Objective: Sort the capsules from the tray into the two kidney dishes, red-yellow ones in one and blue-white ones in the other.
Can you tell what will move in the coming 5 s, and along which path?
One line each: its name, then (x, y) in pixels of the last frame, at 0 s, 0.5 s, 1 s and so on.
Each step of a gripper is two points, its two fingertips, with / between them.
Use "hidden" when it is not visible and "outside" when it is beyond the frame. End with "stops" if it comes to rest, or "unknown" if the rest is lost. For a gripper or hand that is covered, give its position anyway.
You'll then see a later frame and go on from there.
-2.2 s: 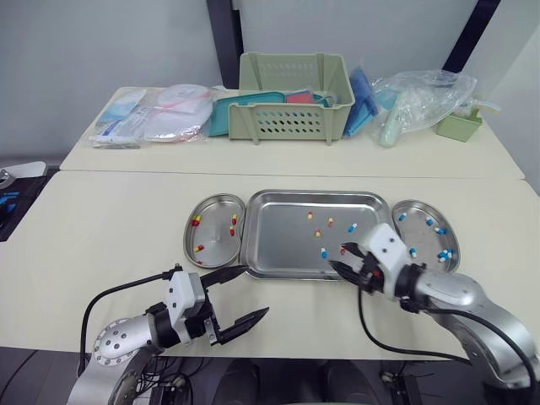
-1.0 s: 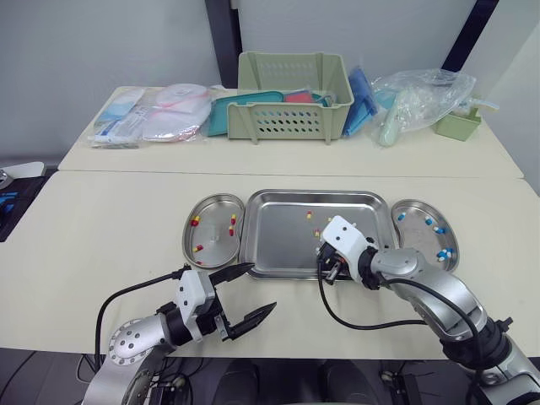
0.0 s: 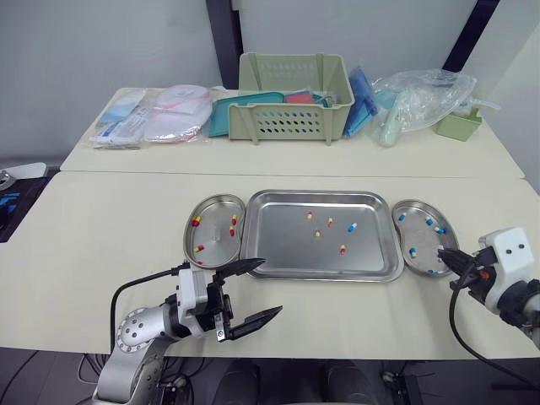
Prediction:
blue-white capsule: (441, 250) hidden (447, 263) (447, 263) (447, 263) hidden hidden (447, 263) stops
left gripper: (266, 260)/(283, 307) (266, 255)/(283, 300) (265, 253)/(283, 297) (156, 272)/(185, 298) (92, 282)/(127, 299) (116, 272)/(148, 294) (184, 238)/(209, 269) (283, 213)/(304, 240) (306, 220)/(322, 239) (317, 223)/(331, 242) (324, 230)/(330, 241)
right gripper: (440, 249)/(438, 254) (458, 242)/(456, 246) (475, 228)/(435, 237) (485, 256)/(457, 281) (487, 268)/(467, 303) (455, 262)/(435, 297) (419, 263)/(402, 300) (413, 263)/(391, 300) (406, 263)/(385, 297) (408, 265)/(385, 298) (410, 268)/(387, 300)

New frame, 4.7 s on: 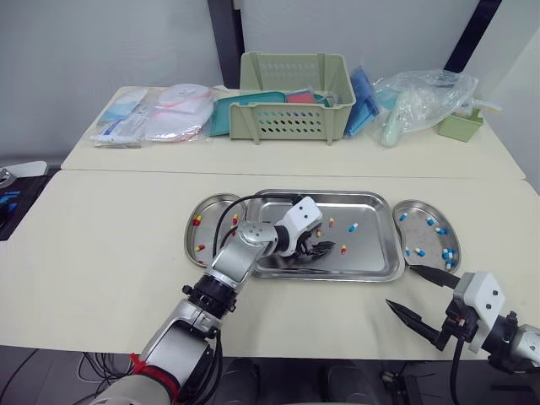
red-yellow capsule: (318, 234) hidden hidden hidden hidden hidden (222, 208) stops
left gripper: (321, 224)/(335, 244) (326, 233)/(327, 239) (311, 218)/(313, 222) (241, 217)/(244, 221) (219, 213)/(222, 217) (199, 201)/(215, 214) (191, 201)/(221, 224) (170, 205)/(202, 228) (125, 232)/(159, 252) (71, 273)/(109, 287) (66, 289)/(105, 302)
right gripper: (408, 266)/(386, 299) (411, 269)/(388, 301) (410, 271)/(388, 306) (379, 257)/(365, 299) (365, 250)/(352, 292) (359, 247)/(346, 289) (358, 240)/(344, 281) (357, 240)/(344, 282) (400, 245)/(386, 287) (474, 255)/(458, 291) (480, 261)/(461, 293)

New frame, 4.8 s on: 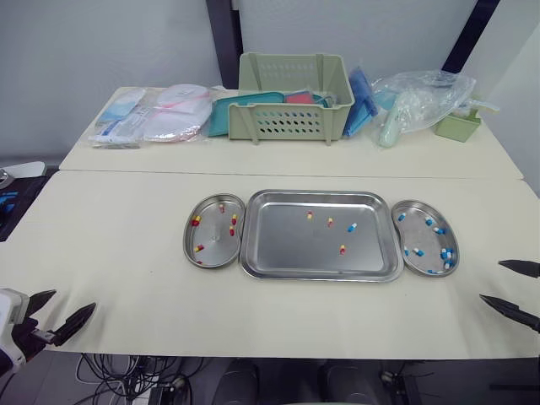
left gripper: (57, 290)/(96, 303) (80, 286)/(119, 300) (104, 283)/(142, 297) (174, 256)/(205, 268) (244, 230)/(268, 239) (301, 209)/(317, 216) (304, 211)/(313, 215) (301, 210)/(304, 213) (257, 211)/(260, 214) (219, 212)/(222, 216) (200, 211)/(203, 214)
right gripper: (498, 262)/(479, 294) (454, 259)/(433, 291) (409, 256)/(387, 288) (403, 259)/(380, 289) (398, 261)/(373, 291) (393, 263)/(368, 291) (394, 261)/(368, 289) (392, 260)/(367, 292) (369, 260)/(353, 299) (349, 258)/(339, 303) (341, 255)/(332, 299)

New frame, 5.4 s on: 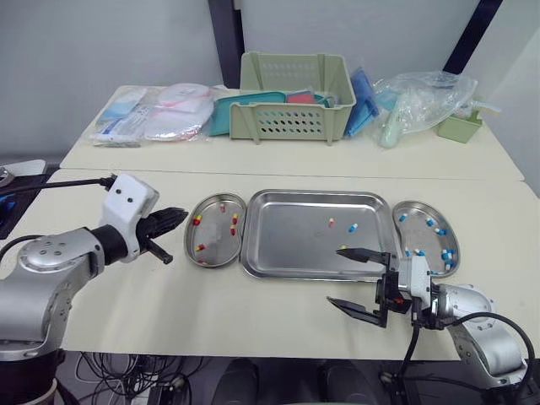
left gripper: (185, 210)/(188, 213) (204, 209)/(211, 215) (192, 205)/(210, 218) (161, 211)/(193, 229) (92, 262)/(129, 274) (71, 282)/(109, 292) (89, 279)/(125, 295) (184, 249)/(209, 280) (294, 228)/(305, 262) (335, 230)/(342, 256) (347, 236)/(352, 255)
right gripper: (335, 251)/(327, 297) (337, 254)/(327, 298) (342, 253)/(332, 297) (369, 253)/(356, 294) (483, 256)/(457, 285) (512, 273)/(485, 298) (446, 262)/(427, 297) (415, 261)/(398, 297) (406, 263)/(387, 298) (401, 266)/(380, 302) (401, 272)/(378, 306)

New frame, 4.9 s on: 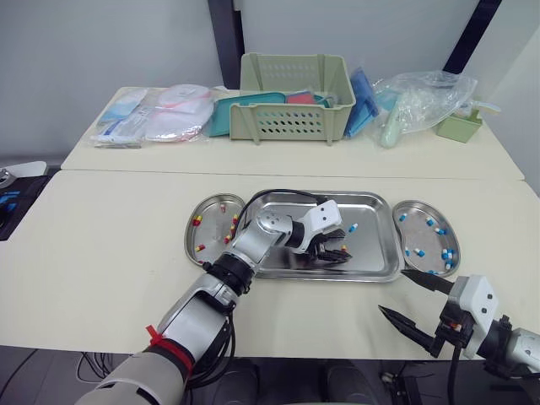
red-yellow capsule: (343, 250) hidden hidden hidden hidden hidden hidden hidden hidden (205, 218) (205, 218)
left gripper: (346, 234)/(352, 256) (349, 244)/(350, 251) (327, 234)/(329, 242) (259, 210)/(262, 217) (219, 213)/(223, 218) (201, 214)/(206, 219) (197, 214)/(204, 219) (186, 201)/(213, 216) (156, 206)/(190, 223) (101, 242)/(139, 252) (72, 283)/(112, 291)
right gripper: (400, 271)/(378, 305) (403, 273)/(379, 307) (392, 267)/(370, 304) (356, 260)/(342, 302) (343, 256)/(331, 298) (337, 251)/(325, 293) (336, 246)/(322, 288) (335, 246)/(322, 288) (368, 245)/(351, 285) (450, 252)/(425, 285) (498, 275)/(470, 303)

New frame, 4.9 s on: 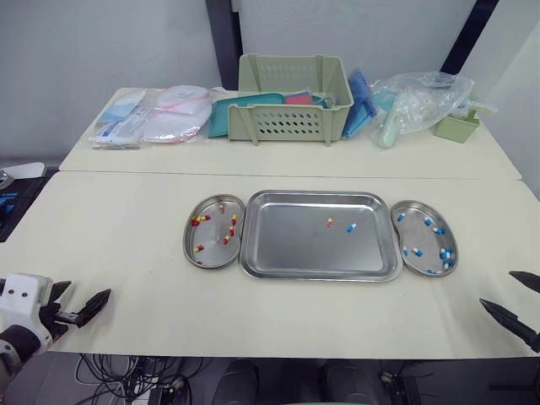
left gripper: (72, 282)/(111, 289) (75, 287)/(116, 296) (115, 288)/(149, 306) (240, 224)/(271, 246) (286, 212)/(314, 230) (313, 212)/(338, 226) (326, 212)/(344, 222) (331, 213)/(337, 218) (280, 218)/(285, 221) (216, 223)/(221, 227) (190, 221)/(195, 224)
right gripper: (509, 273)/(479, 299) (455, 283)/(434, 318) (414, 265)/(391, 294) (404, 264)/(378, 293) (401, 265)/(375, 293) (400, 267)/(373, 293) (399, 266)/(372, 293) (398, 263)/(370, 291) (379, 260)/(358, 292) (356, 256)/(343, 295) (345, 254)/(335, 296)

